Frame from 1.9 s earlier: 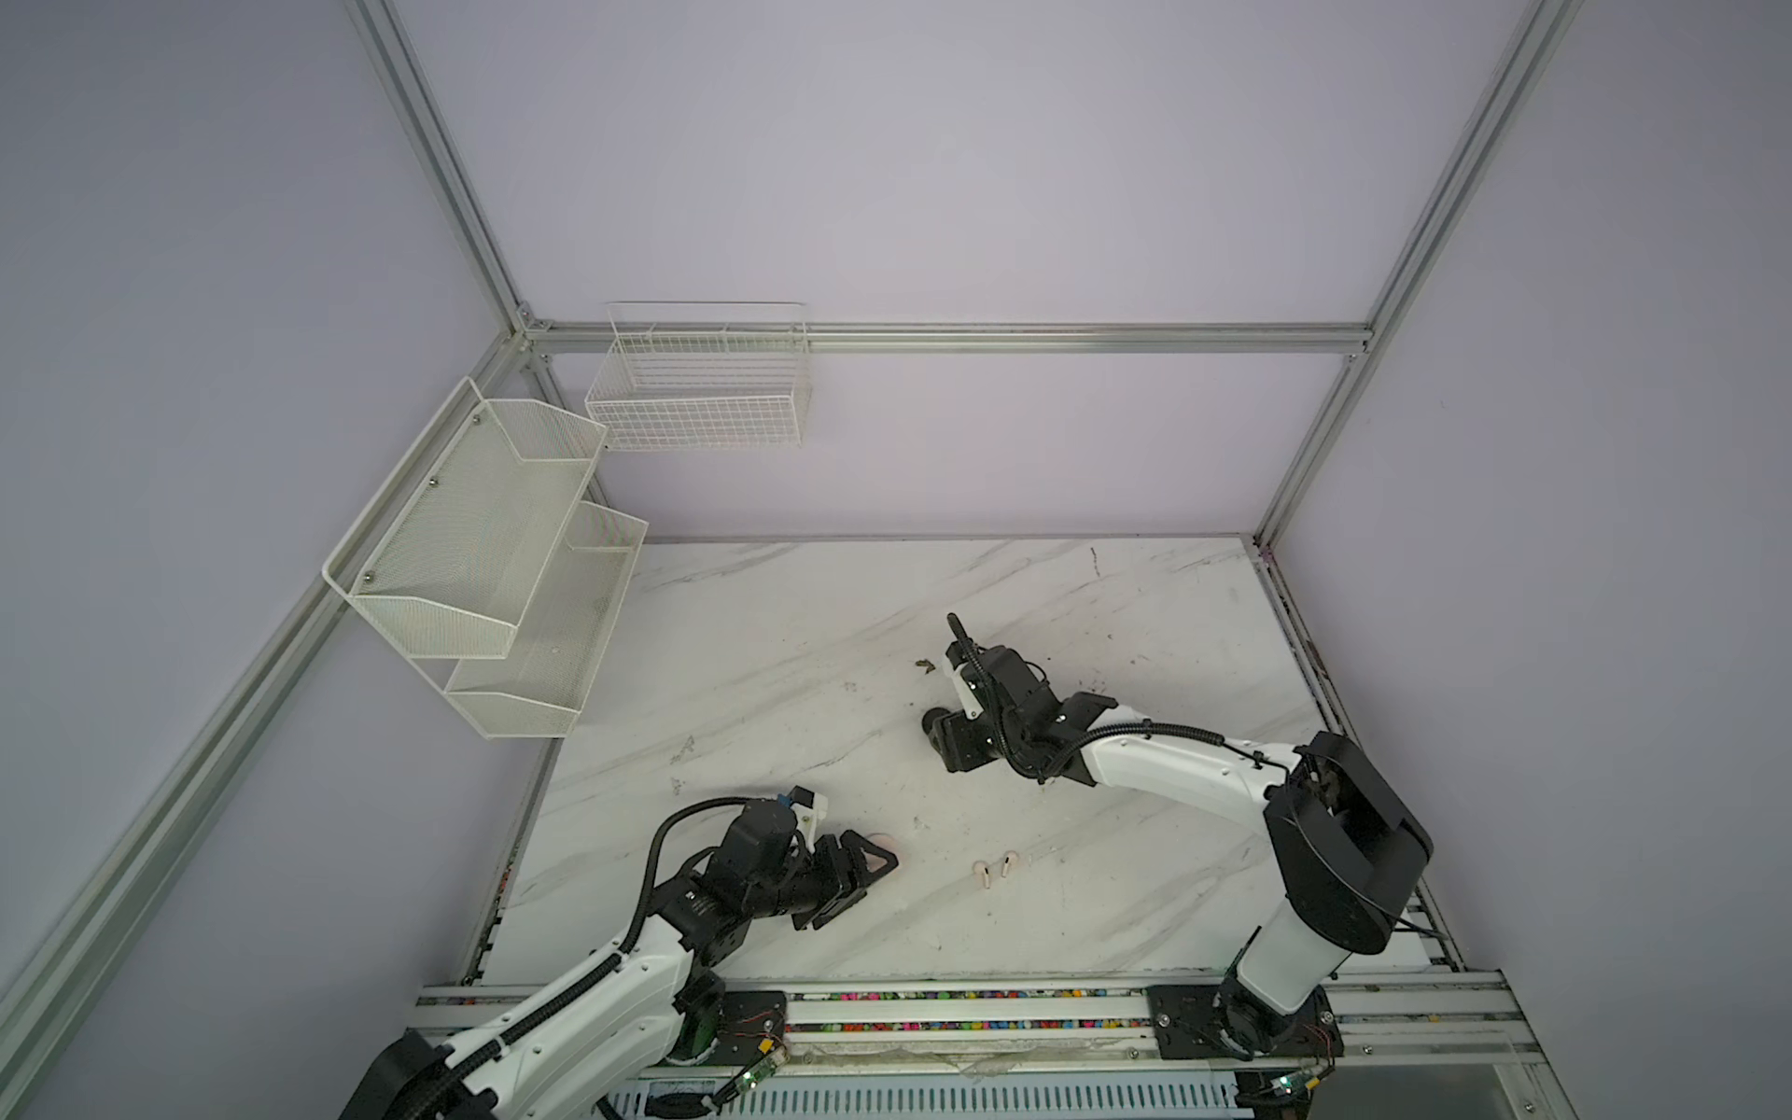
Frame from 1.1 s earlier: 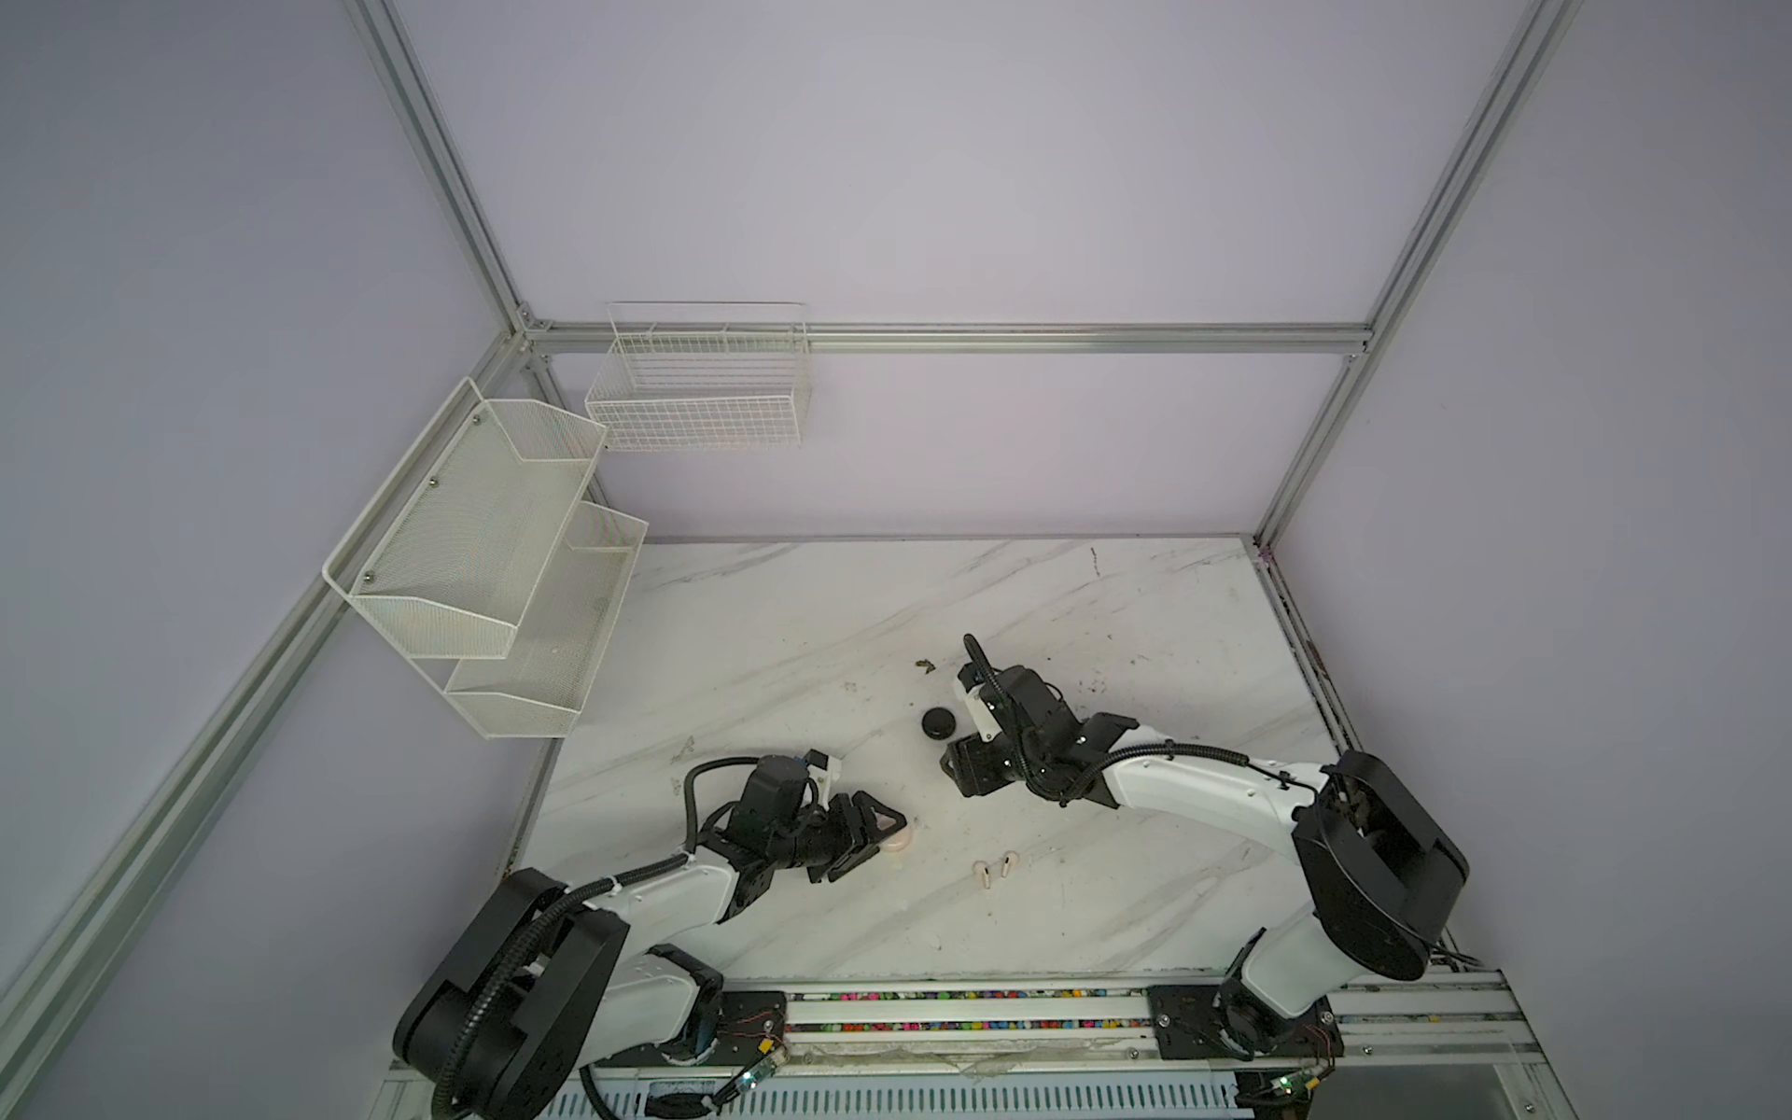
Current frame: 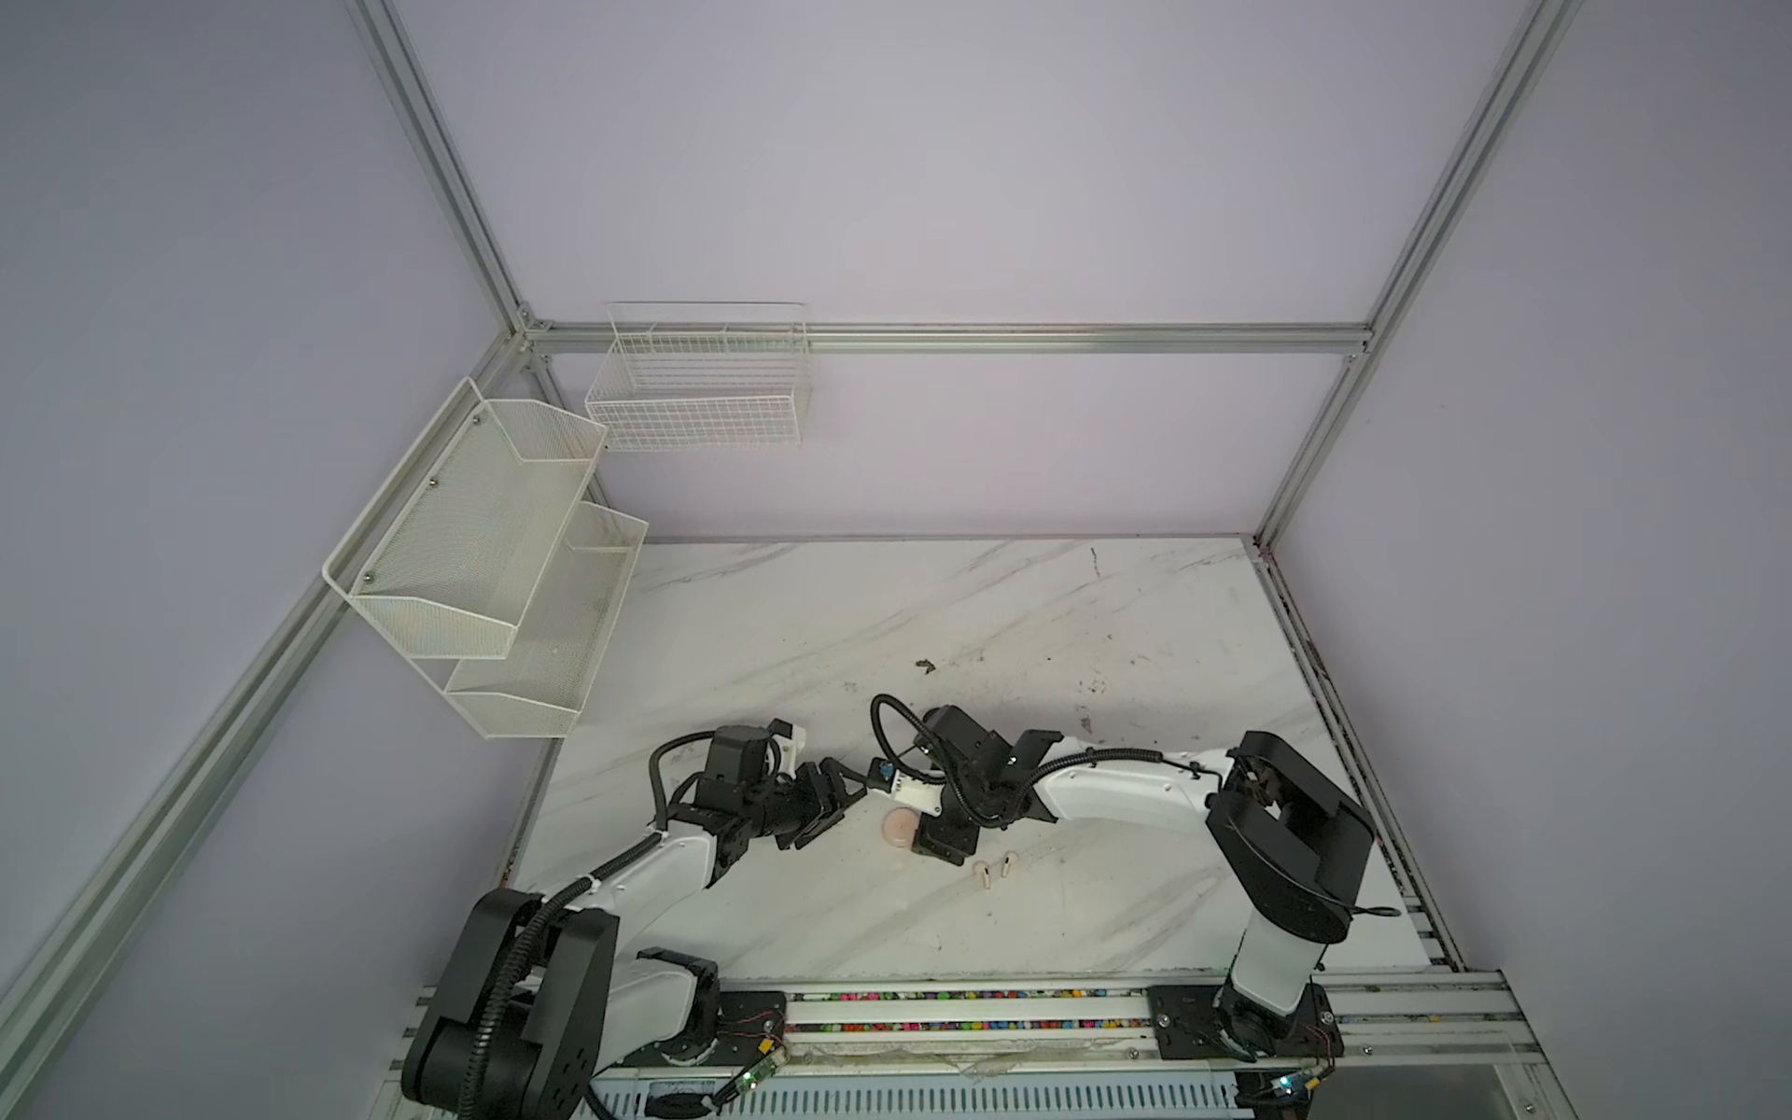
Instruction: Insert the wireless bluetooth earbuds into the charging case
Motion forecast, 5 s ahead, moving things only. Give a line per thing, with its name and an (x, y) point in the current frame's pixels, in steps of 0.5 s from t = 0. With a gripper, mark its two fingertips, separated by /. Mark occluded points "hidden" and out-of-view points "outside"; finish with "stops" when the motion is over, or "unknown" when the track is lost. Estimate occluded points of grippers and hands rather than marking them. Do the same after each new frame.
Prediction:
pink charging case: (902, 826) (899, 826) (899, 826) (900, 826) (910, 825) (910, 814) (910, 803) (910, 799) (920, 791) (942, 762) (955, 743)
robot's left gripper: (843, 811)/(871, 785) (846, 812)/(874, 785) (848, 814)/(874, 786) (850, 815)/(875, 787) (860, 821)/(879, 794) (890, 825)/(900, 800) (903, 816)/(908, 800) (904, 810)/(907, 801) (911, 806)/(913, 799) (939, 775)/(942, 773) (951, 750)/(955, 757)
robot's right gripper: (914, 851)/(926, 801) (907, 855)/(913, 811) (898, 850)/(906, 808) (895, 844)/(903, 810) (906, 844)/(916, 812) (902, 829)/(914, 799) (900, 823)/(913, 792) (899, 818)/(912, 788) (904, 813)/(923, 773) (940, 763)/(974, 720) (973, 755)/(1004, 717)

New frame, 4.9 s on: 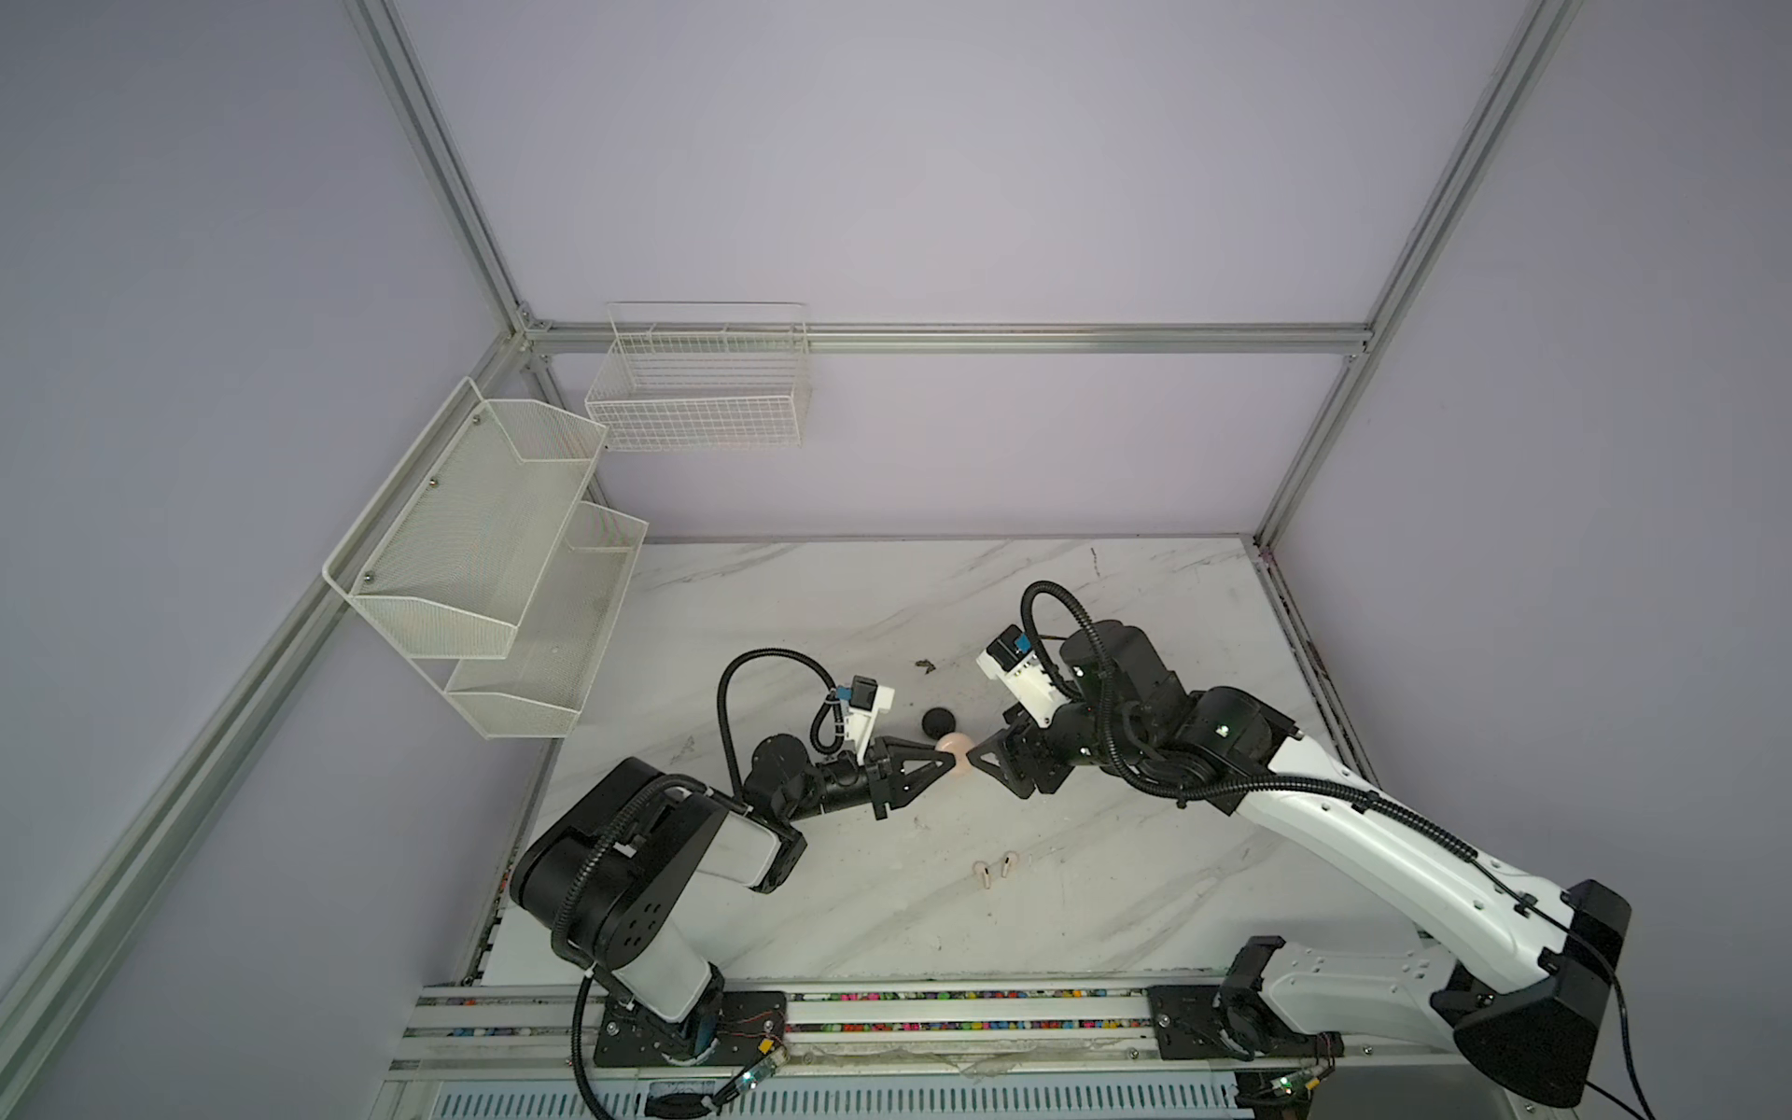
robot's right gripper: (970, 757)/(1004, 720) (991, 762)/(1009, 708) (985, 751)/(999, 696) (972, 739)/(984, 681) (967, 743)/(978, 689) (966, 741)/(977, 689) (971, 736)/(983, 684) (978, 734)/(990, 683) (980, 729)/(995, 678) (1018, 715)/(1052, 682) (1002, 825)/(1030, 818)

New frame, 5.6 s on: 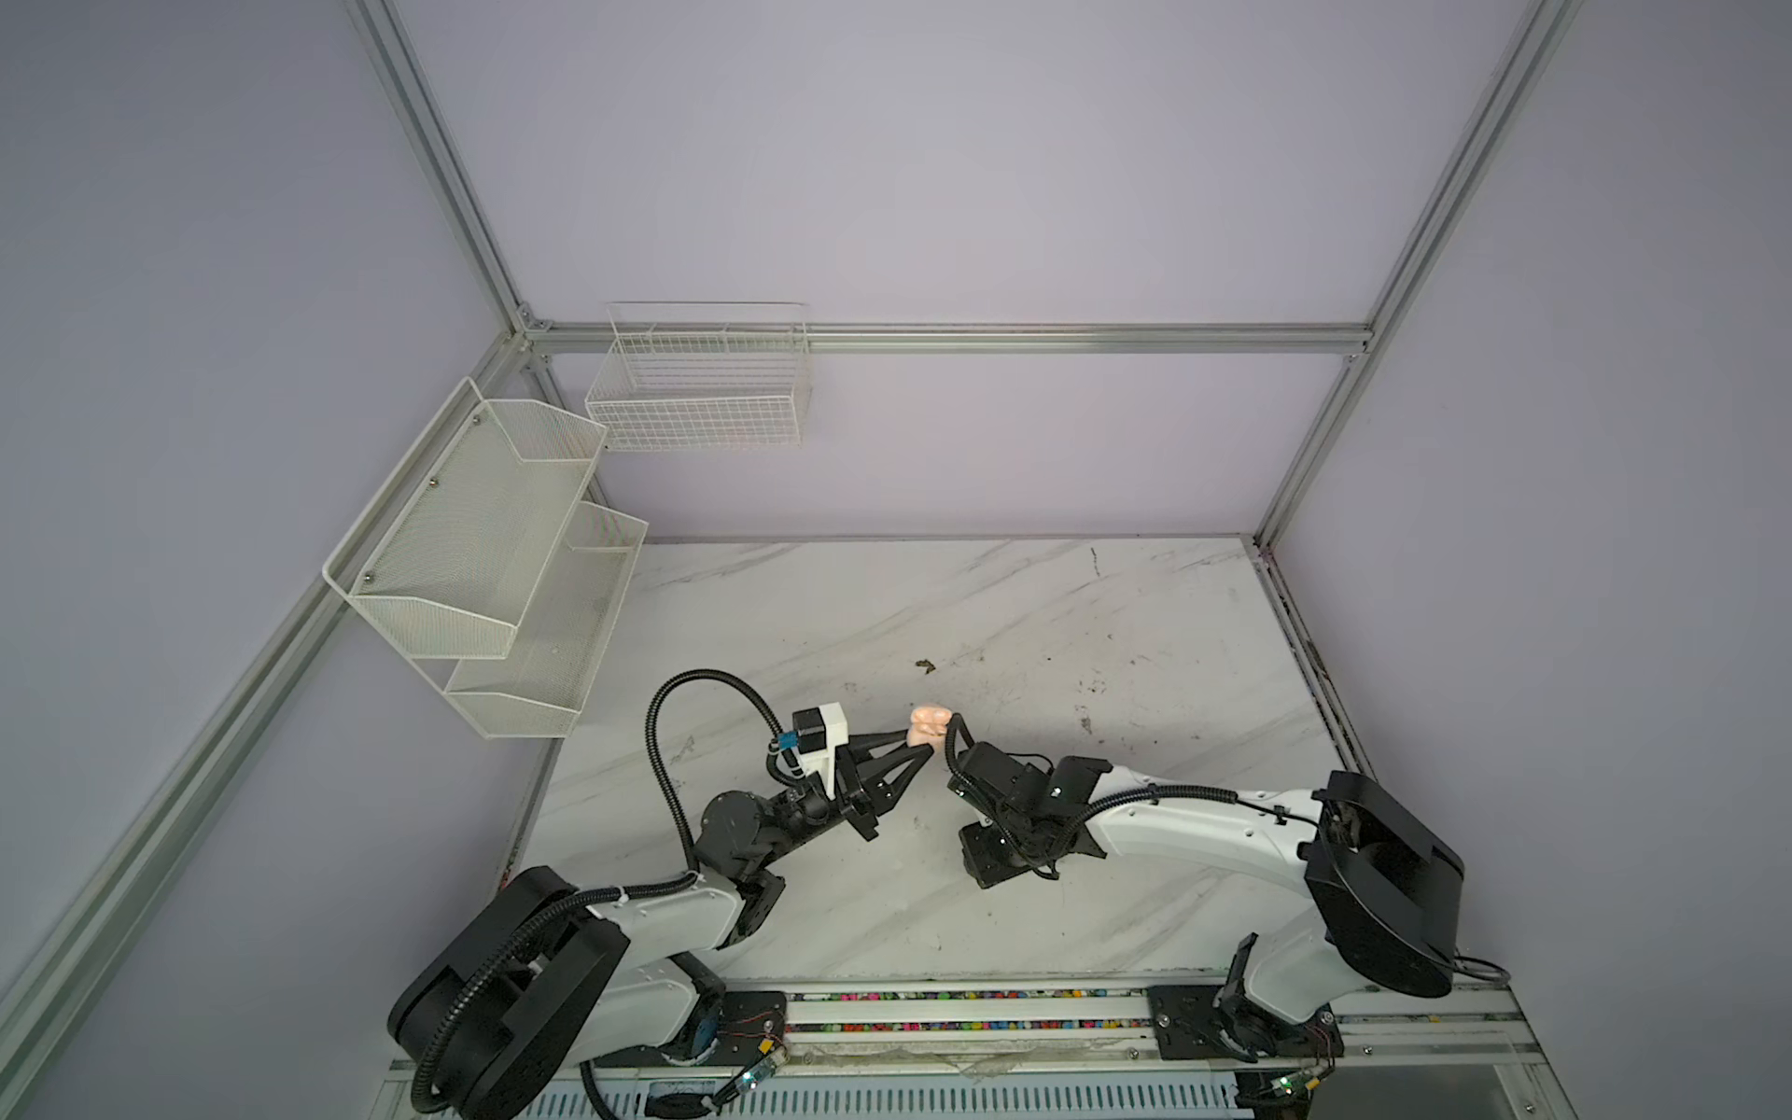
pink charging case: (930, 725) (924, 725) (916, 725) (902, 722) (885, 734) stops
robot's left gripper: (924, 736)/(931, 749) (920, 737)/(926, 750) (911, 734)/(918, 746) (895, 731)/(903, 742) (879, 744)/(887, 755) stops

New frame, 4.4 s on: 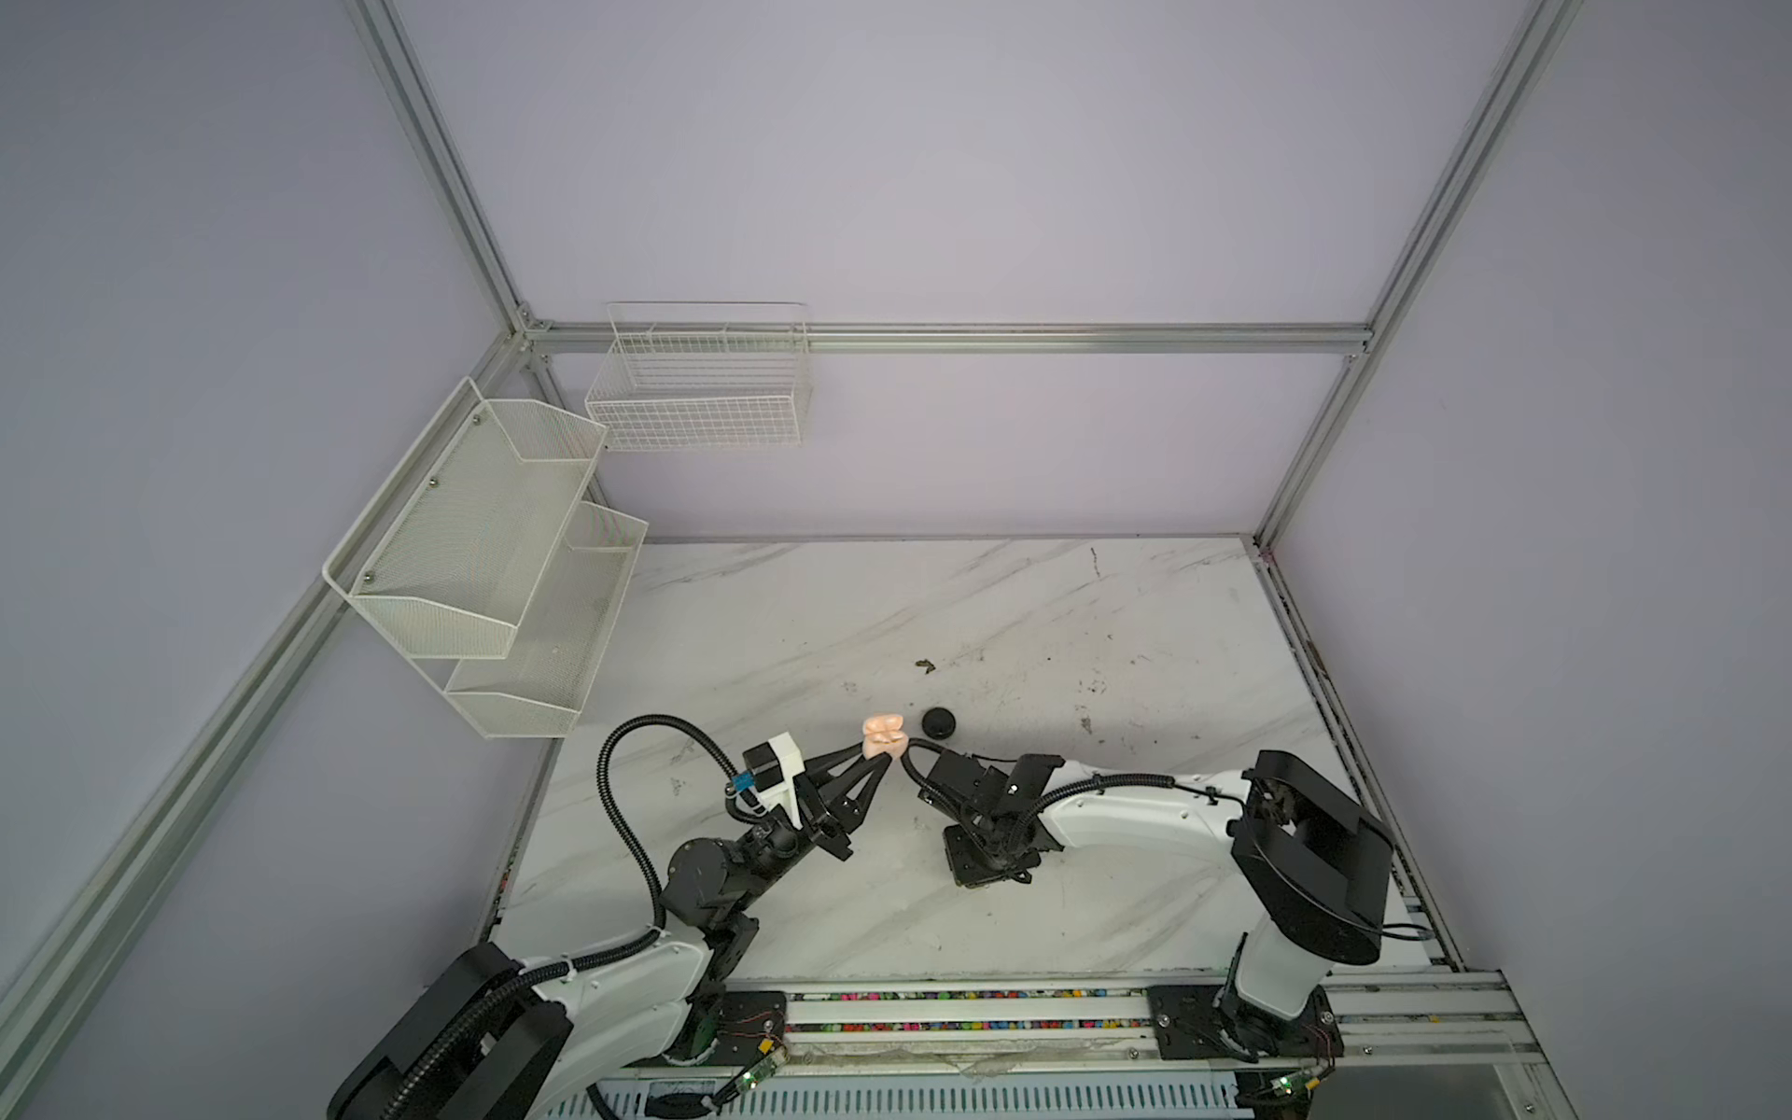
pink charging case: (885, 734) (885, 734) (882, 731) (890, 731) (924, 681) (950, 644) (964, 621) (974, 602) stops
robot's left gripper: (878, 743)/(887, 755) (878, 743)/(887, 755) (875, 741)/(884, 752) (886, 740)/(895, 750) (920, 687)/(929, 698) (945, 655)/(954, 667) (960, 626)/(969, 638) (968, 610)/(977, 622) stops
robot's right gripper: (967, 870)/(982, 867) (970, 868)/(982, 865) (977, 860)/(989, 857) (992, 793)/(1004, 792) (1008, 689)/(1020, 690) (1005, 603)/(1017, 604) (996, 578)/(1007, 579) (987, 565)/(997, 567) (972, 576)/(982, 578) stops

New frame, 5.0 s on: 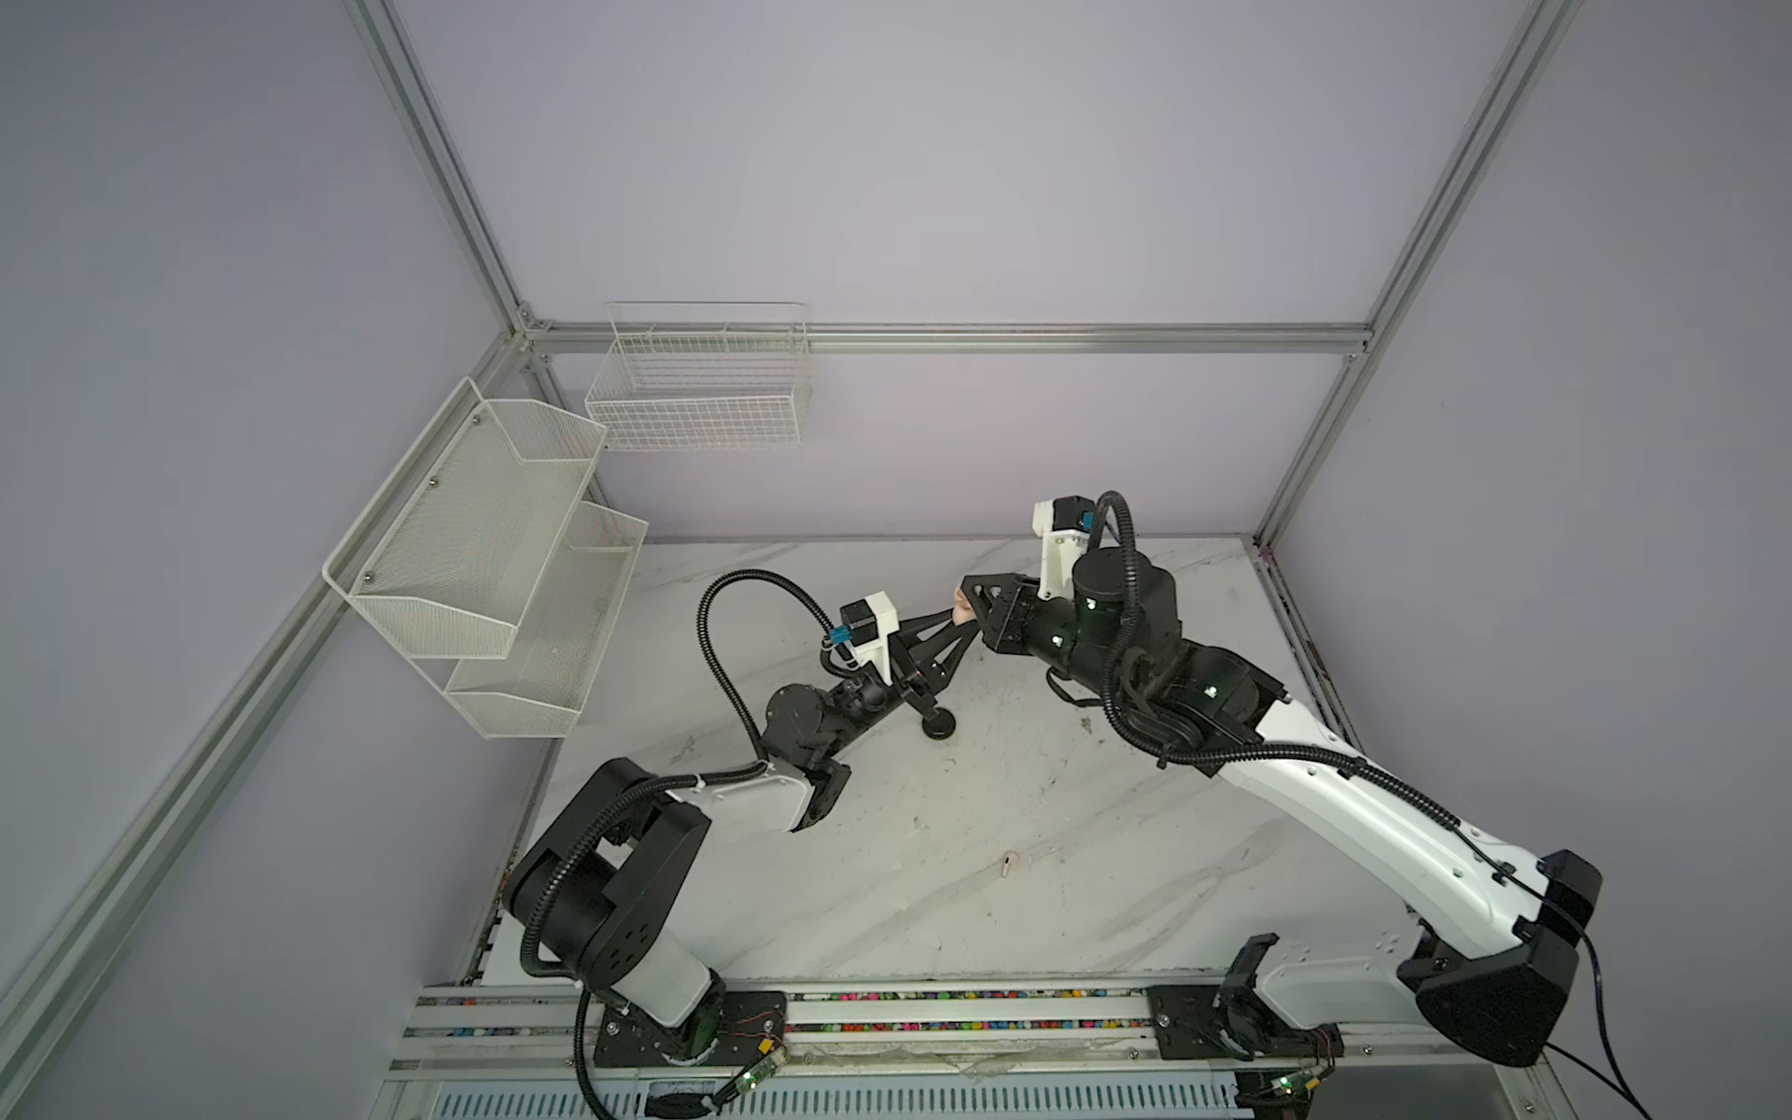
pink charging case: (974, 602) (972, 602) (971, 601) (970, 600) (969, 599) (972, 596) (1005, 591) (1005, 574) (1012, 567) (1019, 559) (1022, 552)
robot's left gripper: (969, 612)/(978, 624) (969, 611)/(977, 623) (968, 610)/(976, 622) (968, 610)/(976, 622) (967, 609)/(976, 621) (970, 605)/(979, 617) (999, 599)/(1006, 614) (1001, 579)/(1006, 594) (1012, 579)/(1015, 596) (1017, 566)/(1022, 582) (1020, 561)/(1025, 576)
robot's right gripper: (964, 584)/(974, 585) (963, 582)/(973, 584) (964, 579)/(974, 581) (966, 578)/(976, 580) (965, 577)/(974, 578) (969, 573)/(978, 574) (1007, 540)/(1017, 539) (1018, 554)/(1028, 552) (1016, 554)/(1026, 552) (1015, 551)/(1024, 549) (1027, 543)/(1036, 544)

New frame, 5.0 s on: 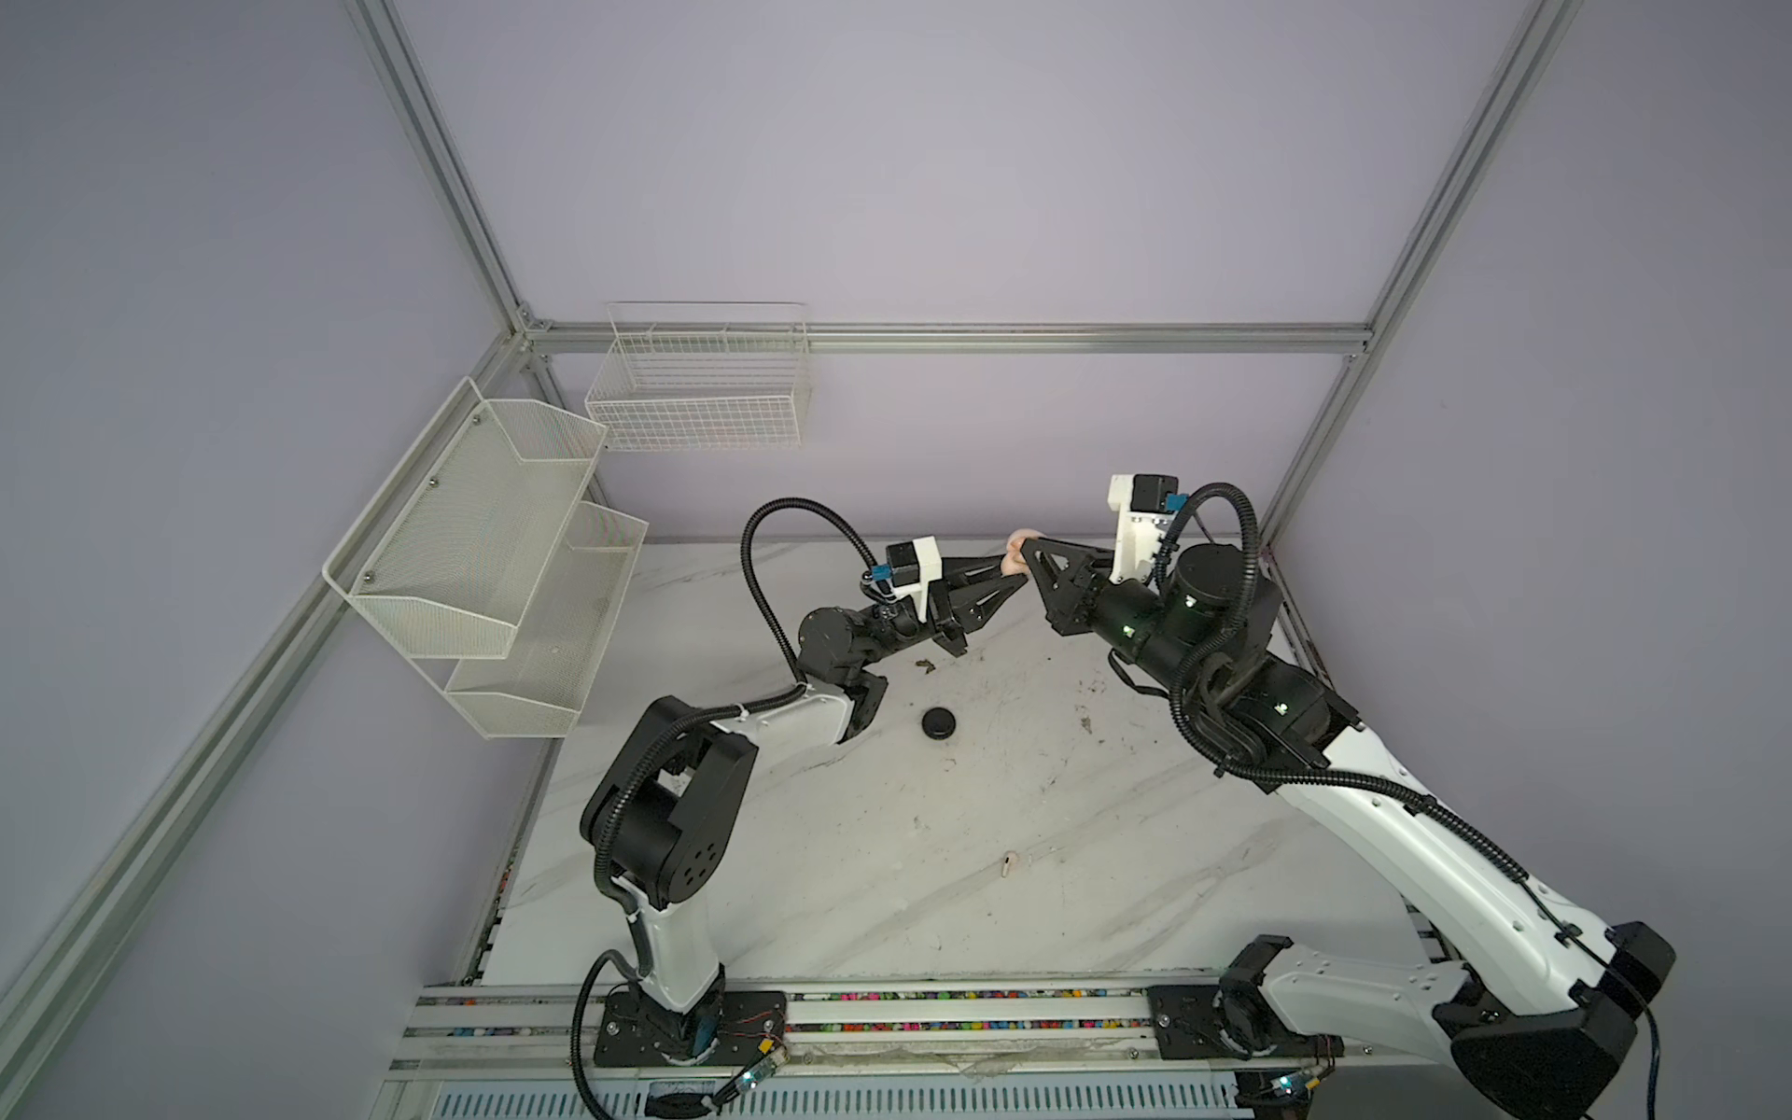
robot's right gripper: (1027, 543)/(1036, 544) (1027, 529)/(1036, 530) (1026, 528)/(1034, 529) (1026, 523)/(1034, 525) (1019, 524)/(1028, 526) (1016, 517)/(1025, 518) (1009, 504)/(1018, 504) (1000, 516)/(1009, 517) stops

